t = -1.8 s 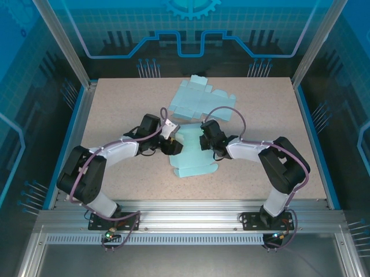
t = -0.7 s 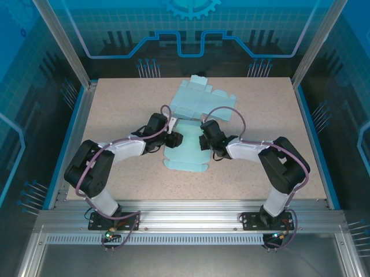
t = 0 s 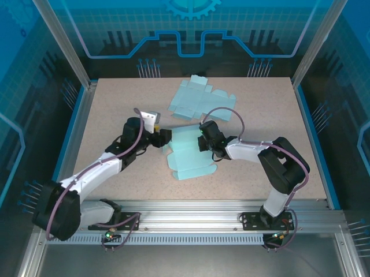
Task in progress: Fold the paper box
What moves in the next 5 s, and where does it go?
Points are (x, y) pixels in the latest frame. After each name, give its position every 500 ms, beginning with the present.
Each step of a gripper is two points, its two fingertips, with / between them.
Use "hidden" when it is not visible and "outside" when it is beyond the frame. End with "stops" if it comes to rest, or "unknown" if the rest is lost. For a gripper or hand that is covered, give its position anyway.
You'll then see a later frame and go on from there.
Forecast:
light blue partly folded paper box: (190, 152) (189, 152) (192, 152) (191, 152) (190, 152) (189, 150) (187, 149) (187, 149) (187, 156) stops
robot's left gripper: (159, 128)/(170, 131) (144, 137)/(155, 136) (158, 142)/(169, 143) (163, 145)/(173, 148) (164, 144)/(174, 148) (167, 139)/(176, 141) (169, 137)/(170, 138) (170, 138)/(171, 138) (168, 146)/(170, 146) (170, 150)/(171, 150) (168, 146)/(172, 146)

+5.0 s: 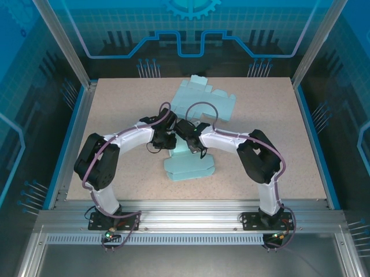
light blue partly folded paper box: (188, 156) (185, 154) (185, 149) (185, 143) (185, 139) (185, 137) (187, 140) (188, 142) (185, 150) (179, 152) (176, 155)
robot's left gripper: (168, 146)/(172, 146) (165, 144)/(169, 144) (165, 140)/(167, 140) (164, 139)/(169, 140) (166, 139)/(168, 139) (167, 137)/(168, 137) (162, 137)/(172, 137) (158, 135)/(171, 133) (124, 132)/(143, 124) (124, 133)/(142, 125) (131, 134)/(145, 128)
robot's right gripper: (201, 145)/(204, 144) (199, 146)/(200, 145) (197, 145)/(200, 144) (199, 143)/(202, 142) (199, 144)/(200, 143) (200, 141)/(201, 141) (202, 141)/(204, 141) (202, 142)/(203, 141) (197, 144)/(198, 143) (190, 145)/(194, 140) (184, 144)/(189, 136)

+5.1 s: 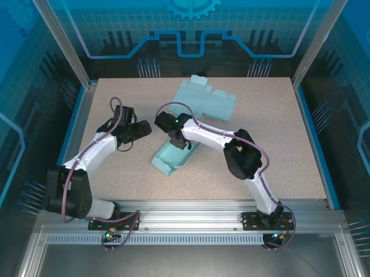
light blue partly folded paper box: (176, 155) (183, 156) (190, 157) (199, 158) (201, 158) (200, 157) (203, 143) (195, 134) (192, 133) stops
robot's left gripper: (133, 135)/(147, 129) (149, 147)/(155, 145) (160, 156)/(165, 155) (172, 148)/(181, 149) (189, 135)/(194, 142) (192, 138)/(196, 146) (187, 139)/(188, 140) (173, 142)/(174, 143) stops
robot's right gripper: (183, 142)/(188, 134) (188, 125)/(199, 117) (225, 141)/(241, 139) (238, 136)/(256, 136) (238, 136)/(260, 136) (236, 135)/(260, 135) (237, 134)/(261, 134) (221, 142)/(241, 144) (205, 146)/(219, 153) (199, 145)/(209, 151) (197, 141)/(206, 145)

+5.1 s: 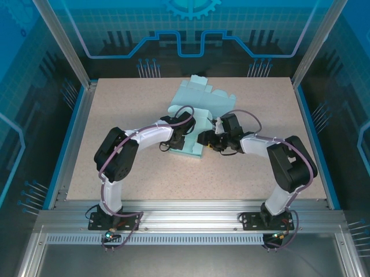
robot's left gripper: (171, 144)/(172, 144) (169, 144)/(171, 145) (169, 143)/(175, 145) (150, 127)/(166, 128) (170, 109)/(181, 118) (180, 114)/(181, 115) (178, 111)/(178, 111) (177, 114)/(177, 114) (176, 118)/(176, 118) (181, 113)/(181, 113) (185, 112)/(185, 112)
robot's right gripper: (197, 141)/(204, 144) (199, 144)/(204, 145) (204, 140)/(206, 141) (205, 140)/(207, 140) (203, 140)/(205, 140) (203, 140)/(205, 140) (204, 137)/(205, 137) (205, 142)/(210, 141) (202, 144)/(218, 140) (206, 136)/(223, 135) (209, 127)/(221, 125)

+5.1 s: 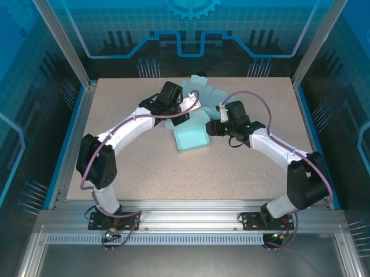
light blue partly folded paper box: (189, 129) (192, 130) (193, 128) (192, 125) (189, 128) (186, 133) (187, 132) (193, 132) (202, 132) (193, 130) (187, 129)
robot's left gripper: (187, 112)/(187, 113) (190, 113)/(190, 114) (190, 110)/(192, 117) (165, 105)/(176, 114) (153, 115)/(163, 119) (162, 115)/(170, 119) (165, 118)/(170, 120) (171, 121)/(173, 122) (180, 127)/(182, 128) (163, 121)/(173, 126) (162, 126)/(171, 131)
robot's right gripper: (209, 127)/(220, 125) (209, 125)/(217, 123) (211, 122)/(212, 122) (212, 123)/(212, 122) (209, 127)/(209, 127) (206, 131)/(206, 130) (206, 130)/(206, 130) (210, 126)/(210, 126) (215, 124)/(215, 124) (208, 125)/(208, 125) (207, 126)/(208, 126)

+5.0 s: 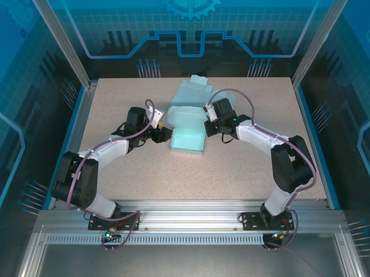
light blue partly folded paper box: (187, 129) (187, 130) (187, 133) (190, 135) (196, 134) (199, 132) (197, 128) (199, 128) (199, 130) stops
robot's left gripper: (162, 125)/(171, 131) (162, 117)/(171, 121) (165, 116)/(172, 117) (171, 123)/(176, 124) (180, 128)/(181, 129) (184, 128)/(184, 128) (183, 121)/(183, 121) (184, 123)/(184, 123) (184, 127)/(184, 127) (185, 128)/(185, 128) (185, 131)/(185, 131)
robot's right gripper: (207, 126)/(208, 126) (206, 127)/(206, 127) (205, 129)/(206, 129) (211, 132)/(211, 132) (216, 131)/(216, 131) (216, 128)/(217, 128) (213, 121)/(213, 121) (212, 123)/(213, 123) (213, 126)/(213, 126) (213, 128)/(213, 128) (213, 131)/(213, 131)

